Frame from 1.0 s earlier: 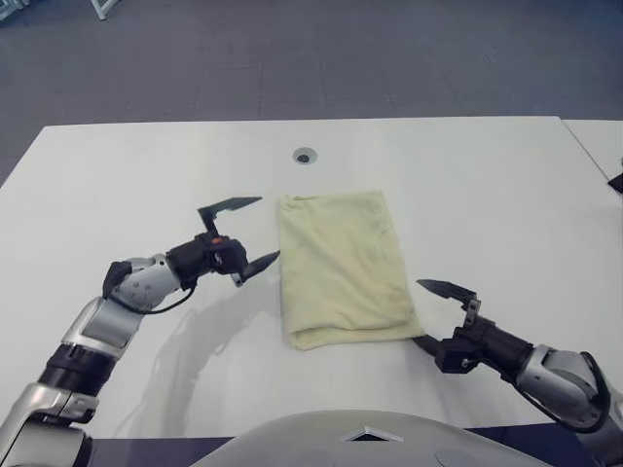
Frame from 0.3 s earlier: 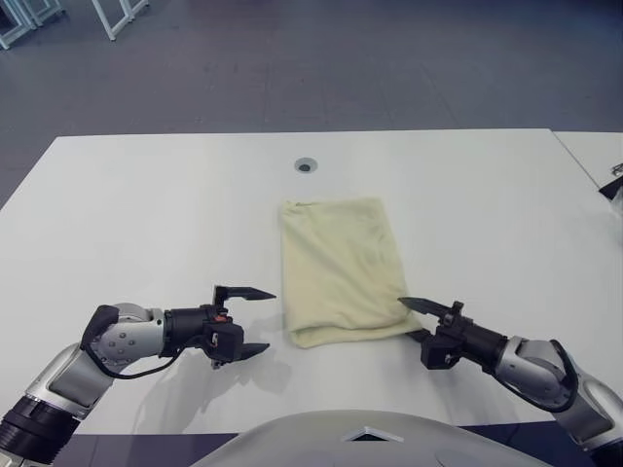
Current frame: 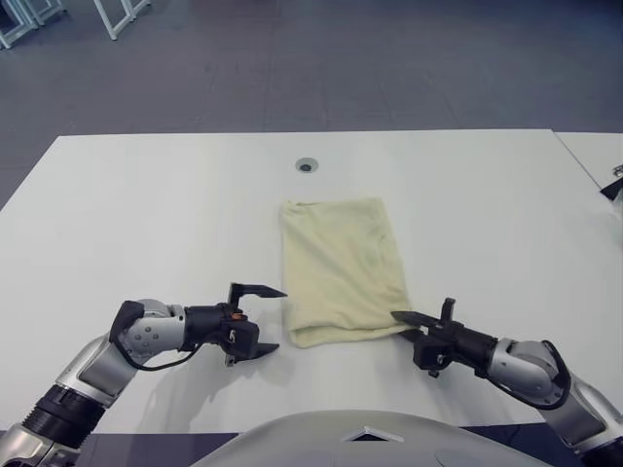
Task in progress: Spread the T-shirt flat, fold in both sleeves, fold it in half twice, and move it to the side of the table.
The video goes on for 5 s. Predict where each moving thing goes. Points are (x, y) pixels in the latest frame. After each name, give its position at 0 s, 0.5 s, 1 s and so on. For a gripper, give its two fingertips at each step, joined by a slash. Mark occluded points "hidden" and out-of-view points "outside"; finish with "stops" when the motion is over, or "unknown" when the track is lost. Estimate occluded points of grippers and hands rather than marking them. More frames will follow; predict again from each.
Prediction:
pale yellow T-shirt: (342, 272) (339, 267) (339, 266) (339, 289) (340, 312) (335, 344) (333, 343) (331, 334) (330, 324) (330, 316) (330, 314)
left gripper: (288, 295)/(279, 345) (297, 303)/(289, 339) (299, 322)/(294, 335) (289, 336)/(285, 348) (279, 350)/(276, 362) (262, 372)/(260, 387) (257, 321)/(258, 335) (259, 296)/(261, 307) (264, 281)/(268, 291) (263, 263)/(269, 274) (266, 237)/(275, 258)
right gripper: (390, 312)/(395, 332) (382, 296)/(389, 310) (380, 291)/(388, 306) (397, 316)/(402, 330) (415, 340)/(415, 354) (425, 361)/(422, 376) (394, 305)/(393, 317) (376, 277)/(375, 286) (369, 257)/(366, 268) (371, 232)/(362, 246) (370, 237)/(358, 254)

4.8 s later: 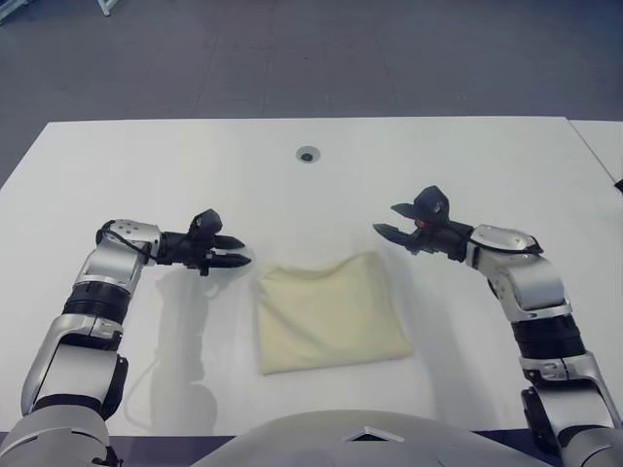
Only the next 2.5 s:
pale yellow T-shirt: (330, 314) (330, 314) (331, 304) (334, 286) (385, 262) (494, 226)
left gripper: (245, 245)/(252, 260) (296, 224)/(310, 256) (296, 230)/(315, 265) (276, 206)/(300, 238) (253, 165)/(288, 196) (246, 122)/(295, 152)
right gripper: (390, 207)/(372, 225) (340, 281)/(337, 299) (332, 299)/(331, 304) (337, 269)/(334, 274) (382, 245)/(375, 253) (489, 232)/(484, 238)

